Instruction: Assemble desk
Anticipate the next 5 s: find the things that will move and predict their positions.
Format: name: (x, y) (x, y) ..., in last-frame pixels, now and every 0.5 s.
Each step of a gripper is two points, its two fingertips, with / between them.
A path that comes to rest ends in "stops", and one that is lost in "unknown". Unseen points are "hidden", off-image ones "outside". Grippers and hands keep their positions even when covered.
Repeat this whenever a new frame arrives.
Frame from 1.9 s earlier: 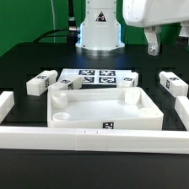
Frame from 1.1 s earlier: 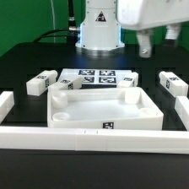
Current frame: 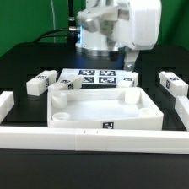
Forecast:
white square tabletop: (102, 109) (102, 109) (102, 109) (102, 109) (103, 111) (105, 111) (116, 113) (128, 115) (129, 116) stops
gripper: (122, 71)/(109, 63) (112, 76)/(100, 67) (107, 96)/(97, 85) (104, 103)/(95, 91) (100, 99)/(97, 94) (98, 97)/(98, 96) (109, 97)/(109, 96) (124, 99)/(124, 98) (129, 102)/(129, 99) (132, 102)/(131, 89) (150, 82)/(152, 72)

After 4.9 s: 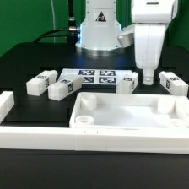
gripper: (147, 83)/(149, 73) (146, 83)/(149, 73) (145, 81)/(162, 73) (146, 79)/(171, 74) (167, 79)/outside (166, 78)/outside (165, 77)/outside (166, 82)/outside (163, 87)/(187, 86) (164, 88)/outside (172, 88)/(183, 87)

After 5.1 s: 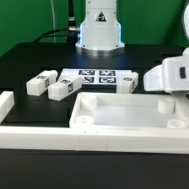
white table leg with tags: (173, 84) (167, 67) (171, 73) (166, 50) (171, 55) (176, 49) (181, 58) (181, 62) (180, 64) (179, 65) (182, 74)
gripper: (172, 87)/(183, 87) (166, 69)/(178, 68) (170, 75)/(183, 74) (163, 44)/(177, 43) (168, 47)/(182, 46) (171, 30)/(187, 29) (177, 39)/outside (182, 43)/outside (179, 46)/outside (175, 44)/outside (179, 54)/outside

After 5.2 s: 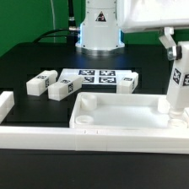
white table leg with tags: (183, 78) (182, 84) (182, 87) (185, 89) (187, 89) (187, 89) (187, 84) (187, 85) (187, 86) (186, 87) (185, 91)
gripper: (180, 60)/outside (179, 63)/outside (178, 67)/outside (180, 68)/outside (187, 67)/outside (187, 67)/outside (186, 61)/outside (187, 64)/outside (186, 65)/outside (183, 67)/outside (183, 71)/outside

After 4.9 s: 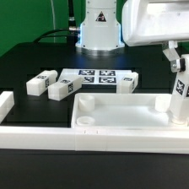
gripper: (183, 71)/outside (181, 72)/outside (180, 73)/outside (173, 62)/outside (172, 58)/outside (174, 67)/outside (174, 69)/outside (173, 68)/outside (184, 69)/outside (184, 69)/outside (181, 68)/outside

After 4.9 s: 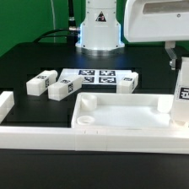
white table leg with tags: (185, 93) (184, 93) (183, 93) (184, 94) (187, 94) (187, 94) (187, 94) (185, 94) (183, 94) (181, 94) (180, 94)
gripper: (181, 68)/outside (181, 68)/outside (181, 67)/outside (184, 67)/outside (177, 65)/outside (172, 68)/outside (174, 70)/outside (182, 72)/outside (175, 73)/outside stops

